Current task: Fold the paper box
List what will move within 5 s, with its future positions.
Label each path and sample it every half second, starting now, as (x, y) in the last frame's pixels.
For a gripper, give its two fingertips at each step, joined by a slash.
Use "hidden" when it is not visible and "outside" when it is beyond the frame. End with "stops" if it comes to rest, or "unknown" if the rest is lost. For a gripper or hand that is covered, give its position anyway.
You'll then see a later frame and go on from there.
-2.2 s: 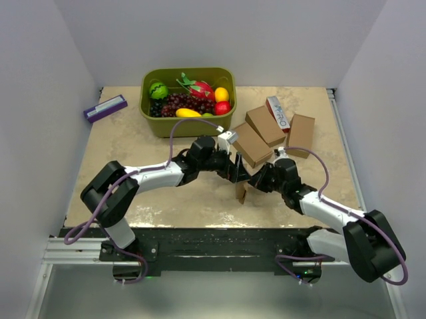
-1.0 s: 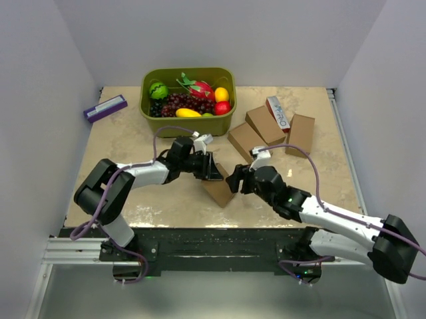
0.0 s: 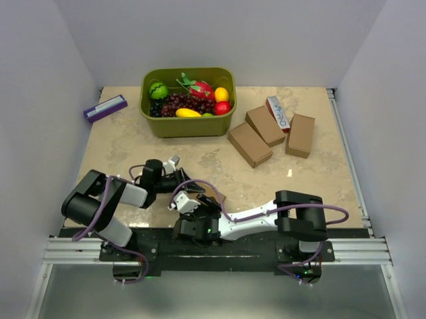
small brown paper box: (207, 199) hidden hidden (215, 183) stops
robot's left gripper: (202, 193)/(204, 190) (196, 191)/(201, 180) (167, 155)/(179, 151) (160, 147)/(176, 153) (167, 156)/(183, 162) (178, 160)/(193, 170) (190, 162)/(199, 171) (189, 165)/(199, 174) (191, 168)/(197, 174) (195, 171)/(197, 173) (198, 173)/(198, 173)
robot's right gripper: (202, 206)/(212, 197) (206, 201)/(210, 197) (215, 184)/(219, 179) (216, 186)/(219, 181) (213, 192)/(220, 179) (213, 180)/(230, 166) (225, 192)/(238, 189) (229, 191)/(237, 189) (231, 188)/(236, 187) (232, 186)/(235, 186) (231, 186)/(232, 186)

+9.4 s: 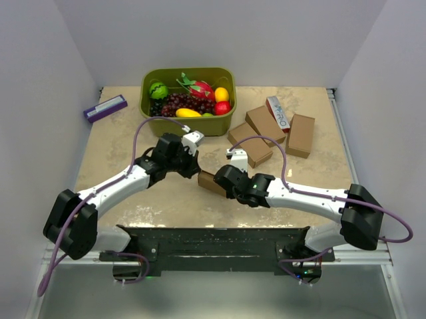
robot's left gripper: (200, 170)/(200, 170) (197, 172)/(201, 175) (197, 173)/(199, 174) (198, 173)/(199, 173) (195, 168)/(202, 173) (194, 157)/(200, 160) (199, 166)/(205, 168) (197, 170)/(203, 172) stops
robot's right gripper: (231, 187)/(231, 187) (231, 187)/(231, 187) (230, 186)/(230, 186) (230, 186)/(230, 186) (230, 186)/(230, 186) (230, 186)/(230, 186) (230, 186)/(230, 186) (230, 187)/(230, 187) (223, 187)/(233, 186) (225, 181)/(235, 182) (225, 183)/(234, 184)

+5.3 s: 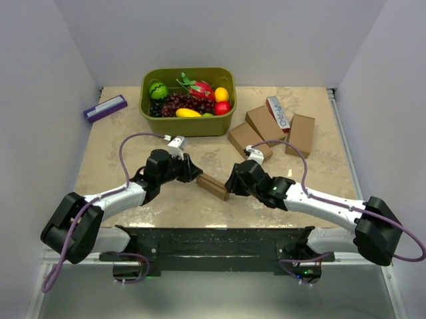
robot's right gripper: (226, 184)/(233, 185) (225, 185)/(231, 186) (225, 187)/(229, 188) (222, 189)/(227, 190) (221, 190)/(225, 191) (221, 192)/(226, 193) (208, 193)/(220, 190) (209, 197)/(219, 193) (211, 196)/(217, 193) stops

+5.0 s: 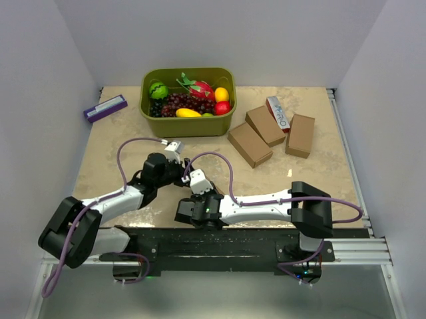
robot's left gripper: (192, 173)/(202, 176) (189, 170)/(199, 171) (192, 172)/(199, 173) (197, 173)/(199, 173) (196, 176)/(198, 176) (195, 178)/(197, 178) (194, 180)/(195, 180) (193, 181)/(194, 181) (188, 192)/(188, 192) (172, 167)/(181, 167) (153, 150)/(165, 151)
robot's right gripper: (213, 197)/(218, 195) (213, 197)/(218, 194) (213, 197)/(218, 194) (213, 197)/(219, 195) (213, 197)/(218, 195) (205, 202)/(218, 196) (203, 202)/(222, 191) (208, 196)/(222, 187) (200, 193)/(221, 181) (201, 204)/(217, 192) (206, 201)/(214, 193)

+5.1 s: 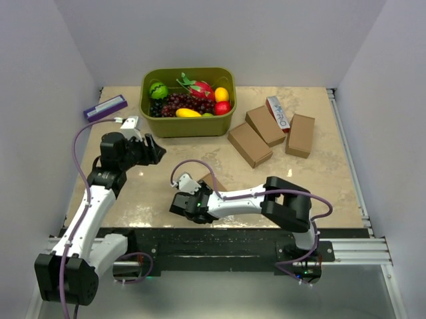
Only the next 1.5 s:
small brown paper box: (212, 189) (219, 166) (229, 160) (237, 157)
robot's left gripper: (153, 149)/(165, 150) (152, 148)/(164, 149) (146, 147)/(165, 150) (142, 142)/(163, 147)
robot's right gripper: (207, 199)/(215, 192) (222, 170)/(230, 165) (222, 165)/(239, 155) (252, 135)/(275, 134)

